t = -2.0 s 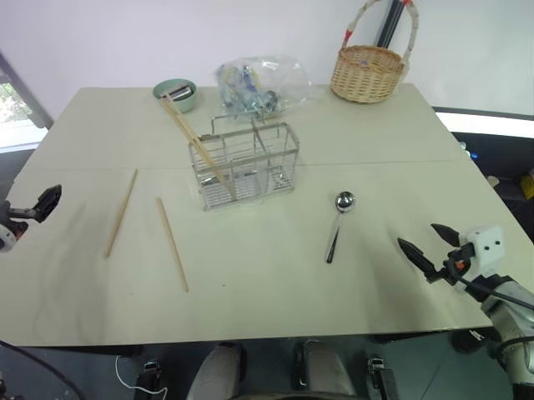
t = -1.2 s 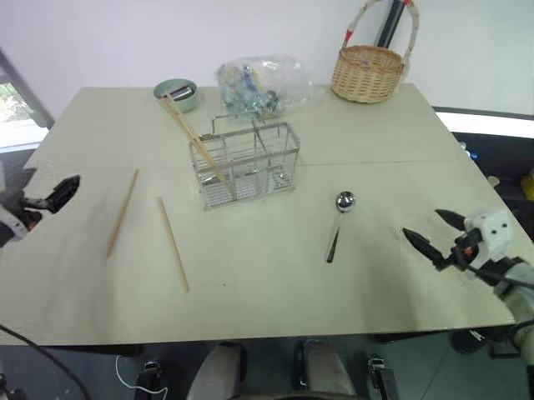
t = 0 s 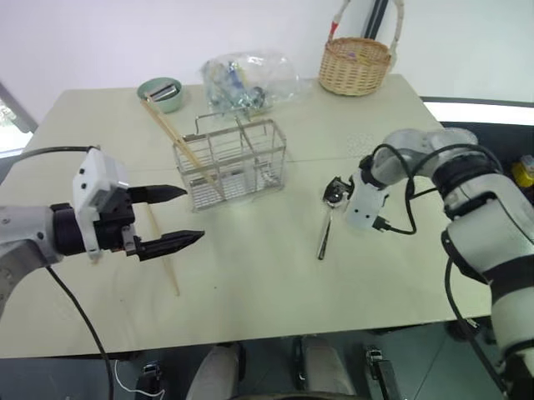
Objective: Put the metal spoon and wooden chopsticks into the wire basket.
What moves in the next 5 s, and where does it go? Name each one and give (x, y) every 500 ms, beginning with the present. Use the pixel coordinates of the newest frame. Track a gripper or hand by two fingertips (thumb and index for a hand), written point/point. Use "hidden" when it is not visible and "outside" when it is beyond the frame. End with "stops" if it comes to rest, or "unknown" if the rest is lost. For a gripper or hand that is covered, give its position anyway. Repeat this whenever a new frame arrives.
metal spoon: (329, 223) (322, 222) (320, 224) (300, 166) (279, 109) (259, 65) (255, 154) (259, 156) (265, 156) stops
wooden chopstick: (108, 219) (101, 223) (95, 226) (99, 223) (103, 220) (105, 219) (105, 219) (110, 216) (115, 213) (118, 211) (111, 180)
wooden chopstick: (163, 248) (156, 251) (152, 253) (155, 252) (158, 250) (160, 249) (160, 249) (163, 247) (168, 245) stops
left gripper: (205, 233)/(188, 193) (206, 223)/(185, 183) (208, 212)/(185, 172) (200, 199)/(177, 159) (192, 187)/(168, 147) (184, 177)/(159, 138) (169, 162)/(138, 126) (117, 108)/(74, 92) (106, 158)/(77, 160) (134, 179)/(107, 181) (129, 159)/(107, 159)
right gripper: (326, 200)/(340, 187) (311, 205)/(330, 202) (321, 214)/(327, 211) (298, 170)/(304, 166) (275, 126)/(282, 122) (255, 95)/(261, 90) (253, 113)/(270, 95) (310, 93)/(325, 53) (321, 218)/(324, 179) (320, 220)/(327, 184) (322, 217)/(331, 182)
human hand: outside (503, 102)/(489, 102) outside outside outside (509, 120)/(499, 122) (494, 171)/(483, 167) outside (506, 150)/(493, 147) (518, 144)/(508, 140) (526, 135)/(516, 129)

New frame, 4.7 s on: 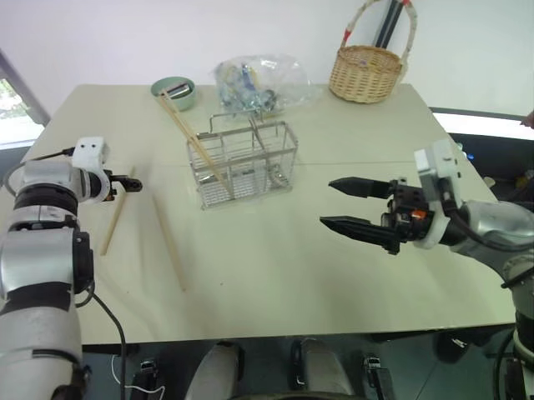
wooden chopstick: (118, 211) (107, 160) (96, 108) (108, 62) (185, 60) (215, 106) (224, 146) stops
wooden chopstick: (169, 243) (170, 243) (171, 243) (172, 242) (174, 242) (173, 242) (171, 242) (171, 242) (171, 242) (173, 242) (168, 231)
left gripper: (140, 186)/(113, 188) (121, 140)/(102, 141) (102, 95)/(90, 94) (103, 44)/(97, 43) (176, 29)/(170, 29) (223, 85)/(207, 83) (231, 106)/(198, 102) (208, 147)/(176, 146) (185, 188)/(155, 190) (175, 204)/(156, 205) (164, 198)/(156, 198)
right gripper: (320, 218)/(328, 183) (324, 217)/(333, 182) (329, 215)/(339, 180) (333, 210)/(344, 174) (336, 197)/(348, 160) (339, 189)/(353, 154) (340, 183)/(355, 150) (331, 188)/(344, 155) (322, 193)/(333, 160) stops
human hand: (529, 127)/(521, 123) (523, 140)/(513, 133) (518, 152)/(506, 143) (518, 166)/(506, 157) (526, 169)/(518, 163) (517, 150)/(506, 145) outside outside (504, 155)/(491, 152) outside outside

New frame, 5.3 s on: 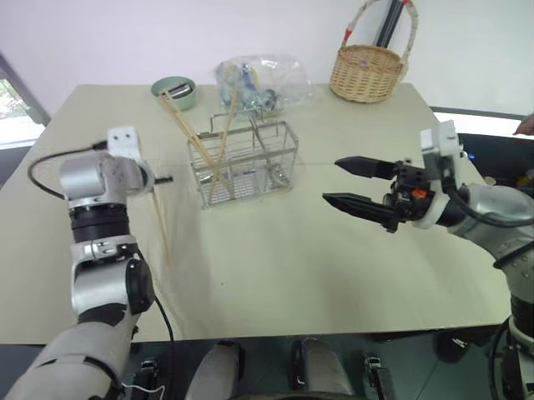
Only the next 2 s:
wooden chopstick: (159, 216) (133, 17) (199, 78) (221, 136) (220, 136)
left gripper: (156, 182)/(149, 182) (98, 0)/(92, 0) (190, 18)/(180, 18) (221, 76)/(194, 70) (193, 82)/(153, 61)
right gripper: (322, 195)/(334, 162) (323, 189)/(335, 156) (321, 192)/(334, 161) (325, 188)/(339, 156) (332, 189)/(345, 157)
human hand: (524, 133)/(514, 133) outside (516, 174)/(506, 166) (509, 155)/(497, 148) outside

